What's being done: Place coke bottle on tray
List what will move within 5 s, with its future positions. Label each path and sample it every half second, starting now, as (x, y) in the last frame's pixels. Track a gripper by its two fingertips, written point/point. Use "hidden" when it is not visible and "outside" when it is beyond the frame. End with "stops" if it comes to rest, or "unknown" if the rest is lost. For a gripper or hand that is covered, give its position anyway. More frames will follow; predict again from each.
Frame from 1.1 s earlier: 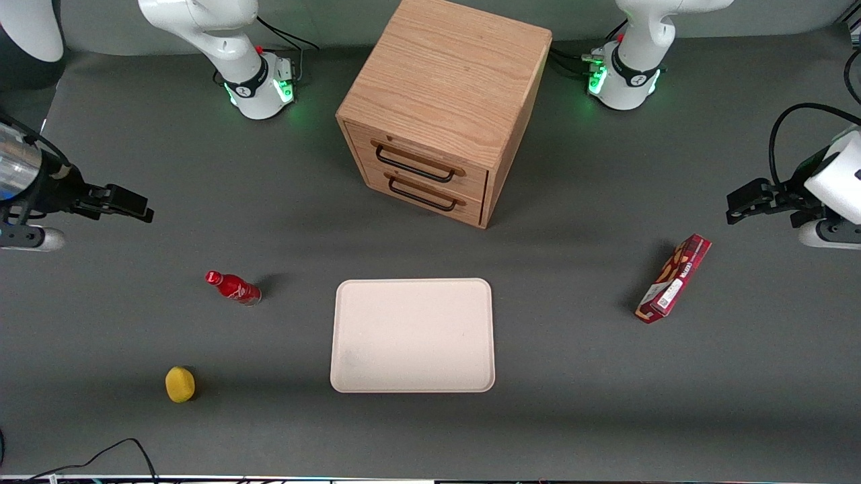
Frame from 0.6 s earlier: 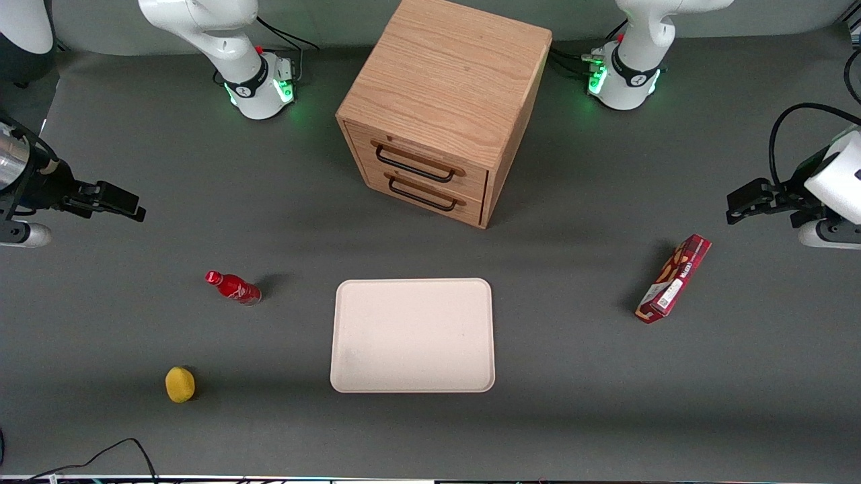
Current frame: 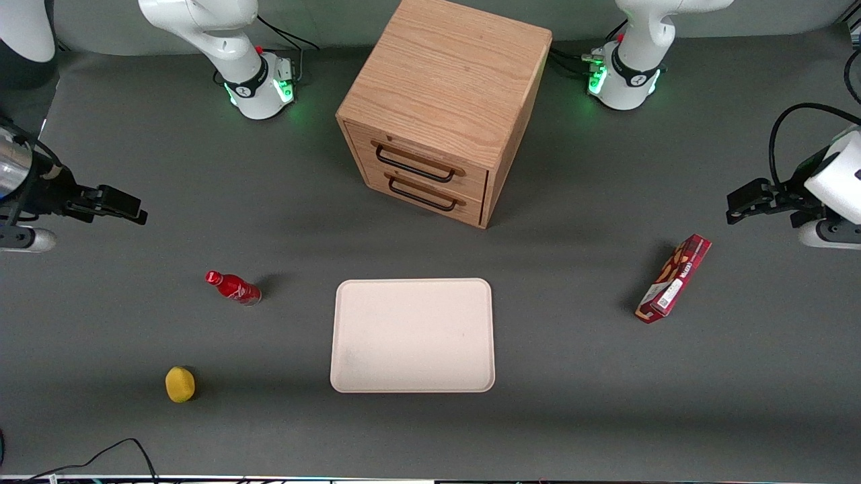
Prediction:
red coke bottle: (234, 288) (234, 288) (234, 288) (234, 288) (234, 288) (220, 278) (223, 269) (241, 264) (324, 289) (356, 339) (358, 360)
gripper: (97, 218)/(145, 220) (150, 258)/(192, 258) (183, 273)/(222, 270) (192, 281)/(228, 277) (208, 281)/(222, 279) (204, 278)/(217, 276) (134, 236)/(150, 234) (163, 243)/(180, 240) (308, 281)/(325, 278) (338, 334)/(353, 332) (333, 356)/(347, 355)

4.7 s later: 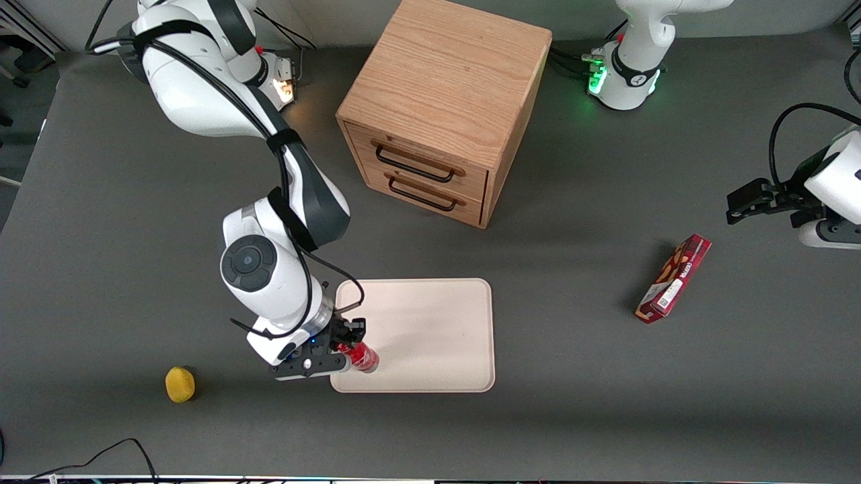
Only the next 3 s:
gripper: (338, 346)/(352, 344) (333, 357)/(348, 356) (329, 358)/(354, 356) (311, 355)/(355, 351) (246, 311)/(294, 306) (173, 242)/(220, 240) (134, 213)/(183, 213)

